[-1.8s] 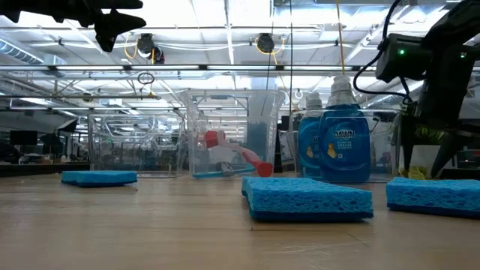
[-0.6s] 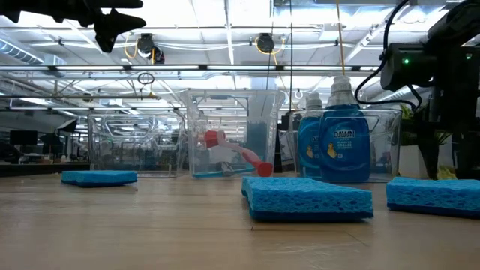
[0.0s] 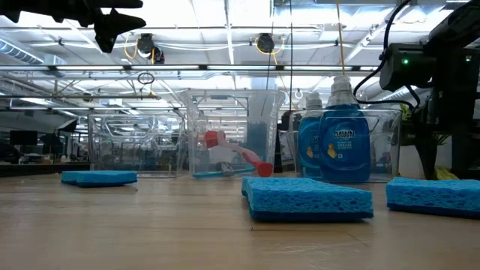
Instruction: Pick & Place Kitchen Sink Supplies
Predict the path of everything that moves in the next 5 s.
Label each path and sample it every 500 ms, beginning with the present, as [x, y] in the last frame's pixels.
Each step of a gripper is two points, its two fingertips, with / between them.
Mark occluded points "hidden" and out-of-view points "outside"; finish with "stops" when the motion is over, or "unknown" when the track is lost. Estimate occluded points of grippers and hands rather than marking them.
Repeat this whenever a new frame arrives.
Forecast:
yellow-green dish brush: [444, 177] [452, 175] [453, 171] [451, 162] [445, 148] [432, 123] [411, 75] [384, 13] hidden hidden hidden
robot's right gripper: [432, 186]/[455, 189] [441, 188]/[447, 188] [438, 181]/[442, 182] [436, 171]/[441, 172] [430, 160]/[434, 162] [388, 128]/[391, 131] [390, 96]/[393, 100] [369, 4]/[368, 8] outside outside outside

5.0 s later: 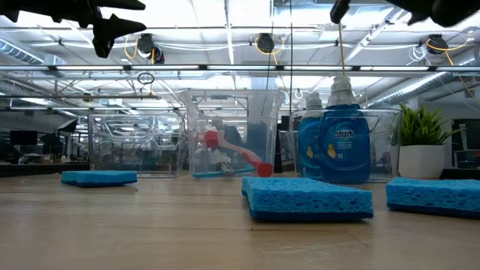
yellow-green dish brush: hidden hidden [255, 26] [244, 66] [238, 91] [239, 94] [239, 105] [233, 121] [230, 133] [230, 143] [230, 151]
robot's left gripper: [147, 25]/[144, 7] [147, 25]/[144, 7] [146, 31]/[142, 14] stops
robot's right gripper: outside outside [240, 18]/[240, 21] [226, 67]/[227, 70] [225, 80]/[227, 83] [226, 81]/[228, 85] [226, 80]/[229, 88] [225, 76]/[229, 86] [224, 71]/[227, 81] [244, 3]/[244, 13] outside

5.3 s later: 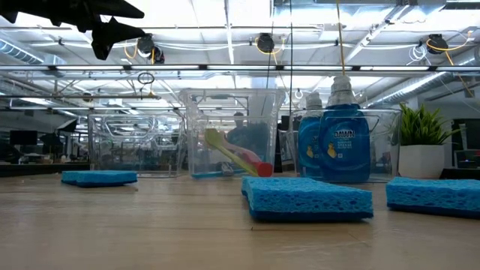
robot's right gripper: outside outside outside outside/[344, 7] outside outside outside outside outside outside [439, 42]/outside

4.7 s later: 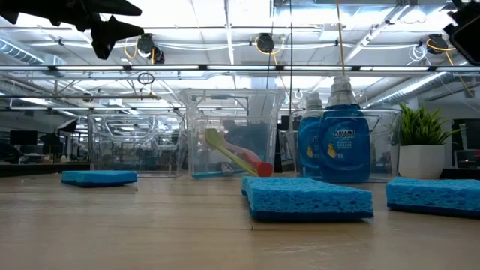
blue sponge: [438, 197] [438, 197] [438, 197] [438, 197] [438, 197] [438, 197] [438, 197] [438, 197] [443, 198] [462, 197] hidden
robot's right gripper: outside [427, 53]/outside [443, 90]/outside [451, 124]/outside [449, 125]/outside [434, 132]/outside [433, 158]/outside [439, 181]/outside [450, 201]/outside outside outside

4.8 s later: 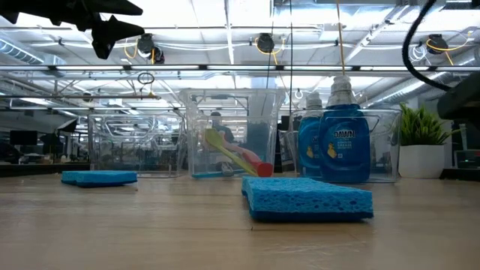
blue sponge: hidden hidden hidden hidden hidden [477, 175] [460, 128] [431, 57] [384, 18] [325, 9] [267, 1]
robot's left gripper: [146, 29]/[142, 12] [146, 29]/[142, 11] [147, 25]/[142, 8] [146, 26]/[142, 8] [146, 26]/[142, 8] [146, 26]/[142, 8] [146, 26]/[142, 8] [146, 26]/[142, 8] [146, 27]/[143, 6] [166, 14]/outside [190, 6]/outside
robot's right gripper: outside outside outside outside outside outside outside [435, 75]/[435, 75] [362, 30]/[362, 30] outside outside

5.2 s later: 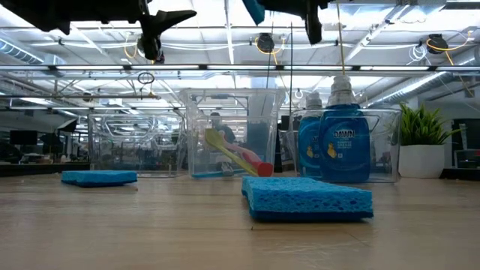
blue sponge: [257, 4] [257, 23] [257, 23] [257, 23] [255, 24] [247, 30] [191, 49] [160, 41] [158, 5] hidden hidden
robot's left gripper: [196, 10]/outside [227, 4]/outside [246, 19]/[253, 4] [248, 27]/[256, 13] [254, 22]/[254, 21] [245, 34]/[246, 34] [195, 49]/[195, 49] [151, 58]/[152, 58] outside outside outside
robot's right gripper: [257, 5]/[257, 5] [262, 23]/[262, 23] [264, 27]/[264, 27] [263, 26]/[263, 26] [263, 26]/[263, 26] [258, 19]/[262, 27] outside/[268, 15] outside/[289, 1] outside/[301, 9] outside/[302, 18] outside/[301, 17]

